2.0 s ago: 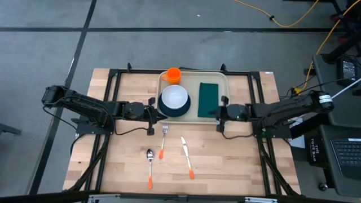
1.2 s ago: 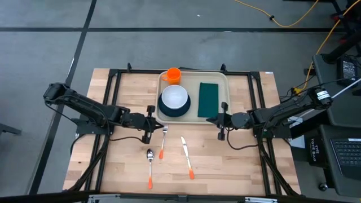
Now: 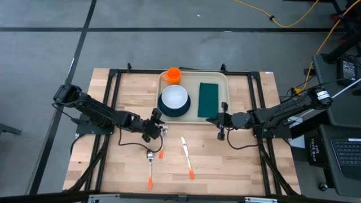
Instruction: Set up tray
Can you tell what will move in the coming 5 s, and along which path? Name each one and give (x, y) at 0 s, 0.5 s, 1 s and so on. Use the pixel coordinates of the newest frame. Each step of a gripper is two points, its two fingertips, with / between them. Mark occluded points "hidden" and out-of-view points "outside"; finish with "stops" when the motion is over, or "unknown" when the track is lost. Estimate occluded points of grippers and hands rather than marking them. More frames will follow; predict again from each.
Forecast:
orange-handled fork: (163, 141) (163, 141) (163, 141) (163, 141) (163, 141) (164, 140) (165, 140) (166, 140) (168, 138) (173, 133) (178, 125)
robot's left gripper: (165, 123)/(163, 127) (168, 127)/(165, 131) (170, 131)/(167, 133) (167, 137)/(163, 139) (166, 136)/(162, 137) (166, 135)/(162, 136) (164, 136)/(162, 137) (163, 137)/(163, 138) (165, 136)/(165, 136) (167, 128)/(167, 128) (174, 116)/(174, 116)

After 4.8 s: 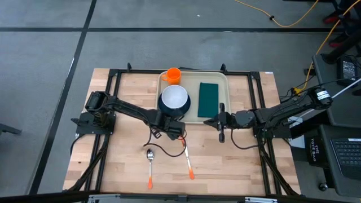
orange-handled fork: (177, 129) (178, 118) (183, 113) (184, 113) (185, 113) (188, 113) (190, 113) (191, 113) (192, 114) stops
robot's left gripper: (172, 123)/(172, 123) (176, 112)/(176, 112) (182, 109)/(182, 109) (184, 108)/(183, 108) (184, 107)/(184, 107) (188, 107)/(188, 107) (191, 107)/(190, 107) (192, 109)/(192, 109) (193, 109)/(193, 109) (194, 111)/(193, 111) (195, 116)/(192, 116)
robot's right gripper: (204, 123)/(204, 122) (201, 121)/(201, 120) (195, 121)/(195, 120) (192, 119)/(193, 116) (191, 117)/(192, 113) (191, 115)/(192, 111) stops

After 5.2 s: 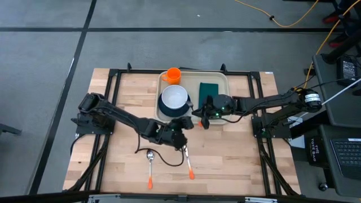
orange-handled fork: (195, 114) (198, 107) (202, 103) (206, 101) stops
robot's left gripper: (191, 118)/(188, 118) (173, 122)/(173, 122) (169, 129)/(169, 129) (166, 127)/(166, 127) stops
robot's right gripper: (192, 113)/(192, 113) (195, 106)/(195, 106) (200, 100)/(200, 100) (206, 97)/(207, 97) stops

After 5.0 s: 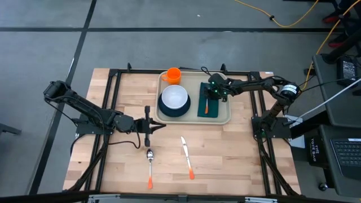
robot's left gripper: (166, 125)/(166, 126) (166, 125)/(166, 126) (166, 125)/(166, 126) (166, 126)/(166, 126) (166, 127)/(166, 127) (166, 127)/(166, 127) (166, 127)/(166, 127) (166, 127)/(166, 127) (166, 130)/(166, 130) (157, 144)/(157, 144) (150, 152)/(150, 152)
robot's right gripper: (205, 97)/(207, 98) (205, 98)/(206, 98) (205, 97)/(206, 97) (210, 95)/(211, 95) (212, 87)/(214, 87) (206, 96)/(206, 96) (198, 106)/(199, 105) (185, 119)/(185, 118) (182, 124)/(182, 123) (184, 135)/(184, 134) (183, 134)/(183, 133)

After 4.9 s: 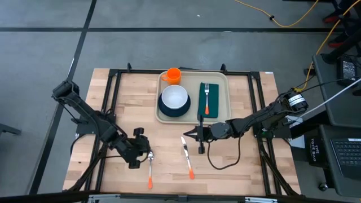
orange-handled spoon: (150, 168) (150, 168) (150, 168) (150, 168) (150, 168) (150, 168) (149, 168) (146, 167) (147, 152) (156, 133) (159, 117)
robot's left gripper: (150, 151)/(150, 152) (153, 145)/(153, 146) (148, 145)/(148, 149) (147, 147)/(147, 152) (148, 146)/(149, 150) (149, 149)/(149, 153) (149, 150)/(149, 154) (150, 152)/(150, 152) (155, 140)/(155, 140) (158, 118)/(158, 118) (156, 106)/(156, 106)
robot's right gripper: (184, 134)/(184, 134) (183, 132)/(183, 132) (183, 133)/(183, 132) (182, 132)/(182, 131) (182, 132)/(182, 131) (182, 132)/(182, 131) (182, 132)/(182, 131) (182, 132)/(182, 131) (182, 132)/(182, 131) (182, 132)/(182, 131) (182, 127)/(182, 127)

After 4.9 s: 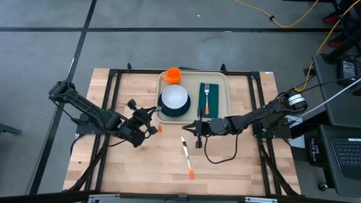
orange-handled spoon: (158, 119) (161, 109) (171, 111) (180, 107) (180, 103) (184, 98) (186, 97) (185, 96) (184, 94) stops
robot's left gripper: (156, 107)/(156, 107) (155, 98)/(155, 98) (170, 100)/(170, 100) (176, 96)/(176, 96) (176, 94)/(176, 94) (178, 88)/(178, 88) (179, 88)/(179, 88) (180, 88)/(180, 88) (178, 85)/(178, 85) stops
robot's right gripper: (182, 128)/(182, 127) (180, 124)/(180, 123) (180, 119)/(181, 117) (183, 119)/(185, 116) (183, 110)/(185, 107) (183, 102)/(185, 99) (184, 97)/(186, 94) (185, 95)/(188, 92) (185, 94)/(187, 91) (180, 92)/(181, 90) (181, 94)/(183, 92)

